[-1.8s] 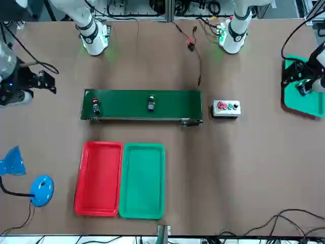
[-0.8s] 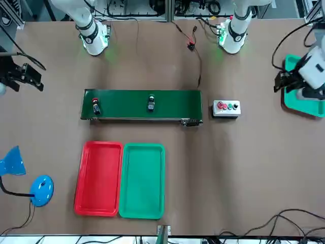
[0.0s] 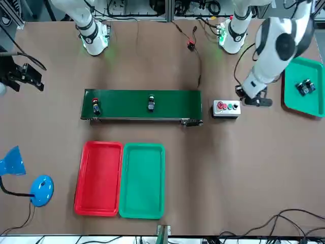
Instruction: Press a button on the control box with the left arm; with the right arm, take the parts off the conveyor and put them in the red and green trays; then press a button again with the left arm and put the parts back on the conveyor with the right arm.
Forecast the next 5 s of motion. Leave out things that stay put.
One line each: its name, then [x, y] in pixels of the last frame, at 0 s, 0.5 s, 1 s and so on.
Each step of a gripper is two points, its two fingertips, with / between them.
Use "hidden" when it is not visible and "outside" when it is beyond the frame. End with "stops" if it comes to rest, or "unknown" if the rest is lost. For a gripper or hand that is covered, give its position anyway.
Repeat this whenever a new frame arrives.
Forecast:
left gripper: [43, 91]/[18, 91] [42, 91]/[18, 91] [42, 91]/[17, 91] [42, 91]/[17, 91] [42, 91]/[17, 91] [42, 91]/[17, 91] [43, 91]/[18, 91] [44, 90]/[20, 91] [53, 91]/[31, 93] [66, 94]/[47, 96] [82, 94]/[67, 99]
right gripper: [240, 98]/[242, 98] [233, 100]/[235, 100] [227, 102]/[229, 102] [225, 103]/[227, 104] [224, 105]/[226, 105] [224, 106]/[226, 106] [224, 106]/[226, 106] [227, 106]/[229, 107] [239, 111]/[244, 111] [263, 109]/[278, 108] [287, 99]/[311, 99]

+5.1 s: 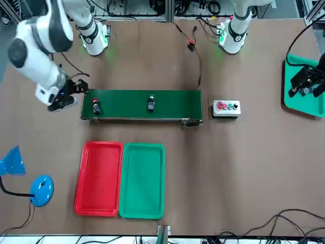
red-capped push-button part: [96, 106] [96, 106] [96, 106] [96, 106] [96, 106] [96, 106] [96, 106] [97, 112] [98, 139] [97, 156] [96, 159]
left gripper: [87, 94]/[73, 99] [94, 98]/[82, 101] [99, 107]/[88, 108] [101, 108]/[90, 110] [102, 108]/[91, 109] [101, 107]/[91, 109] [100, 107]/[92, 108] [101, 113]/[94, 114] [101, 140]/[94, 141] [100, 157]/[94, 157] [100, 160]/[93, 160]
right gripper: [290, 97]/[315, 97] [281, 95]/[305, 96] [283, 95]/[306, 96] [284, 95]/[306, 97] stops

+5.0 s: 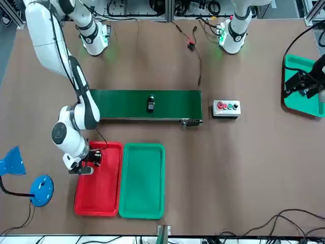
left gripper: [100, 160]/[93, 160] [102, 162]/[94, 161] [104, 163]/[95, 163] [105, 158]/[93, 158] [104, 141]/[89, 141] [115, 122]/[99, 122] [132, 104]/[118, 104] [147, 91]/[134, 90] [153, 97]/[141, 95] [158, 102]/[147, 101] [159, 106]/[148, 104]

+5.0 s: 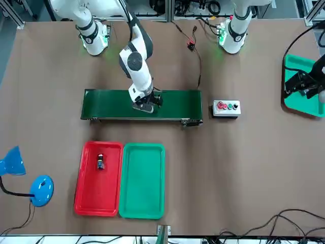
green-capped push-button part: [151, 103] [151, 103] [151, 103] [151, 105] [148, 111] [143, 122] [141, 144] [138, 157] [138, 161] stops
left gripper: [159, 106]/[148, 104] [158, 106]/[147, 104] [158, 106]/[147, 104] [154, 106]/[148, 105] [151, 113]/[145, 112] [147, 124]/[140, 122] [144, 146]/[138, 144] [141, 159]/[134, 157] [141, 162]/[135, 161] [142, 162]/[134, 162] [144, 163]/[133, 162]

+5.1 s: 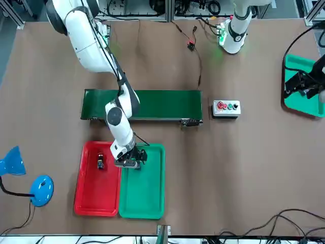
left gripper: [144, 163]/[133, 162] [141, 158]/[129, 157] [111, 147]/[95, 146] [75, 140]/[53, 137] [51, 114]/[28, 114] [42, 100]/[19, 100] [42, 101]/[20, 101] [42, 102]/[20, 101] [40, 104]/[17, 102] stops
right gripper: [285, 96]/[308, 98] [284, 96]/[307, 98] [281, 94]/[300, 96] [274, 94]/[282, 94] [259, 97]/[261, 97] [241, 99]/[243, 100] [235, 102]/[237, 103] [230, 105]/[232, 105] stops

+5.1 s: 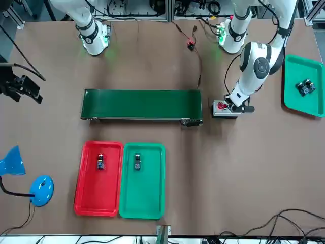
left gripper: [40, 103]/[18, 101] [40, 103]/[18, 101] [40, 103]/[18, 101] [40, 103]/[18, 101] [49, 103]/[27, 103] [78, 116]/[58, 117] [111, 140]/[95, 140] [127, 155]/[113, 155] [141, 167]/[129, 166] [145, 166]/[133, 164] [145, 164]/[133, 162]
right gripper: [229, 106]/[231, 106] [230, 107]/[232, 107] [237, 113]/[242, 113] [258, 115]/[271, 114] [280, 96]/[303, 95] [284, 83]/[307, 82] [280, 84]/[303, 85] [282, 85]/[304, 87] [283, 85]/[305, 88] stops

